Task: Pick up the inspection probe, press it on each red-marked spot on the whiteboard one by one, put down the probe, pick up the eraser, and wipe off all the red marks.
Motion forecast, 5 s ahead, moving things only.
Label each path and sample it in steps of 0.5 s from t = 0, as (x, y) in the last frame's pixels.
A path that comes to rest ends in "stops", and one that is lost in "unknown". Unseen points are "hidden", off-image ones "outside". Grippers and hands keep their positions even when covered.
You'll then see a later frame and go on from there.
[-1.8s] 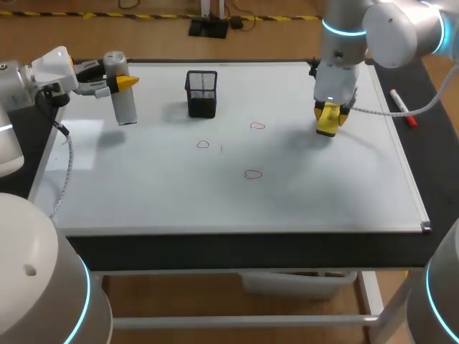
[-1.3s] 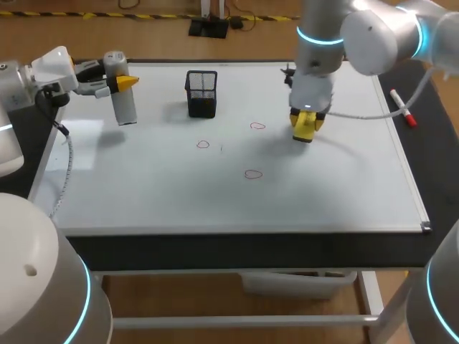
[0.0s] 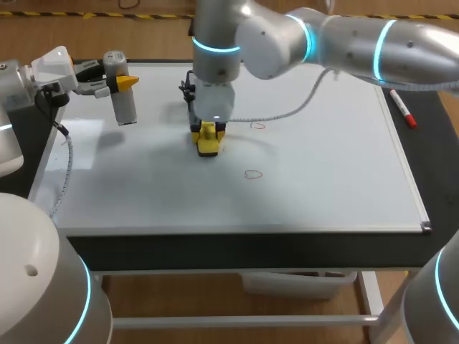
yellow whiteboard eraser: (208, 138) (196, 139) (197, 140) (205, 140) (211, 139) (210, 136) (201, 139) (193, 142) (197, 142) (205, 142) (219, 137)
robot's right gripper: (208, 139) (197, 140) (198, 143) (204, 142) (212, 141) (216, 136) (198, 141) (193, 144) (197, 144) (208, 143) (217, 137)

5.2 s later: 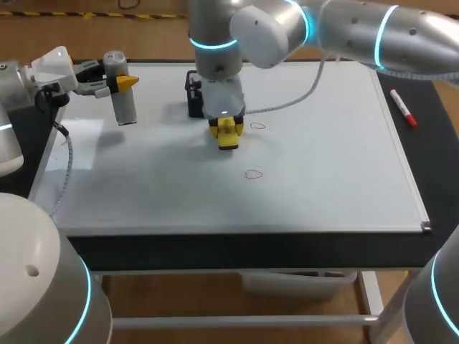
grey cylindrical inspection probe: (120, 88) (120, 88) (120, 88) (120, 88) (120, 88) (120, 88) (125, 89) (150, 97) (186, 105) (219, 105) (240, 101)
yellow whiteboard eraser: (227, 132) (269, 121) (314, 115) (340, 114) (349, 116) stops
robot's left gripper: (127, 69) (127, 69) (127, 69) (127, 69) (127, 69) (127, 69) (128, 69) (158, 78) (197, 88) (230, 87) (254, 83)
robot's right gripper: (229, 133) (272, 122) (316, 117) (344, 117) (351, 118) stops

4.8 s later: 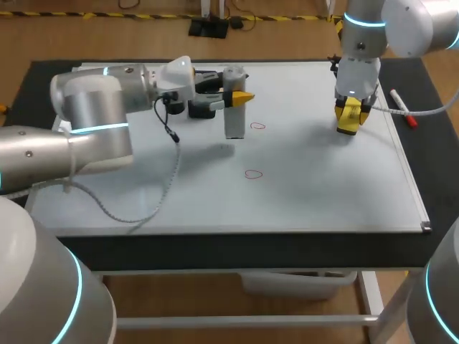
grey cylindrical inspection probe: (235, 102) (249, 98) (259, 95) (261, 94) (261, 95) (261, 95) (262, 95) (256, 95) (244, 95) (205, 100) (168, 103)
robot's left gripper: (245, 84) (263, 82) (270, 78) (271, 77) (271, 78) (271, 78) (272, 78) (275, 76) (254, 76) (213, 80) (175, 84)

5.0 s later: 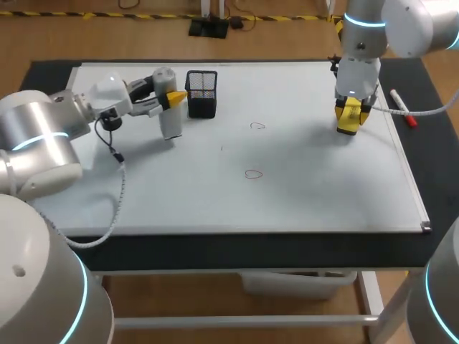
grey cylindrical inspection probe: (168, 103) (152, 105) (147, 105) stops
yellow whiteboard eraser: (349, 116) (349, 116) (349, 116) (325, 115) (287, 118) (260, 120) (255, 121) (255, 121) (261, 121) (269, 122) (277, 122)
robot's left gripper: (175, 84) (155, 86) stops
robot's right gripper: (352, 119) (352, 119) (352, 119) (327, 117) (285, 120) (258, 122) (255, 122) (256, 123) (257, 122) (267, 123) (279, 124)

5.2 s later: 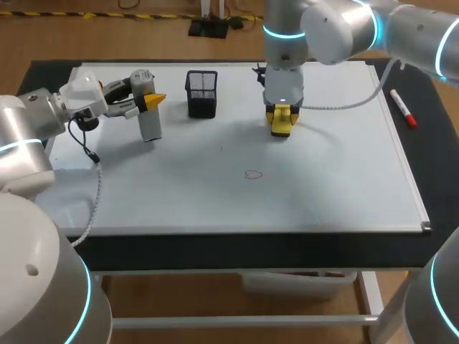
grey cylindrical inspection probe: (147, 105) (147, 105) (147, 105) (147, 105) (149, 106) (163, 112) (194, 126) (225, 140) (242, 140) (252, 143) (254, 144)
yellow whiteboard eraser: (282, 120) (310, 115) (342, 119) (355, 121) stops
robot's left gripper: (153, 86) (153, 86) (153, 86) (153, 86) (153, 86) (170, 93) (204, 111) (237, 123) (255, 124) (265, 127) (266, 129)
robot's right gripper: (283, 121) (311, 115) (344, 120) (358, 123) stops

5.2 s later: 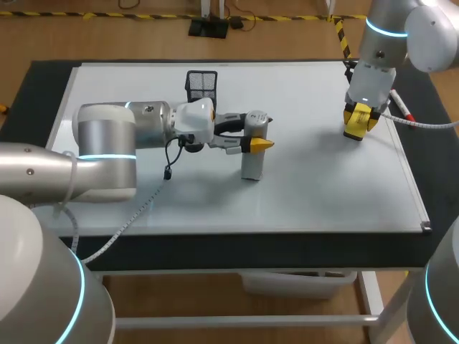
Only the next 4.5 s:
grey cylindrical inspection probe: (255, 145) (255, 145) (254, 143) (242, 135) (203, 128) (164, 120) (146, 120) (139, 120) stops
yellow whiteboard eraser: (357, 122) (357, 122) (357, 122) (357, 122) (357, 122) (357, 122) (357, 122) (357, 122) (348, 124) (320, 134)
robot's left gripper: (267, 130) (267, 130) (268, 129) (255, 117) (206, 103) (170, 102) (152, 101) (143, 100) stops
robot's right gripper: (359, 124) (359, 124) (359, 124) (359, 124) (359, 124) (359, 124) (359, 124) (359, 124) (353, 126) (324, 133)

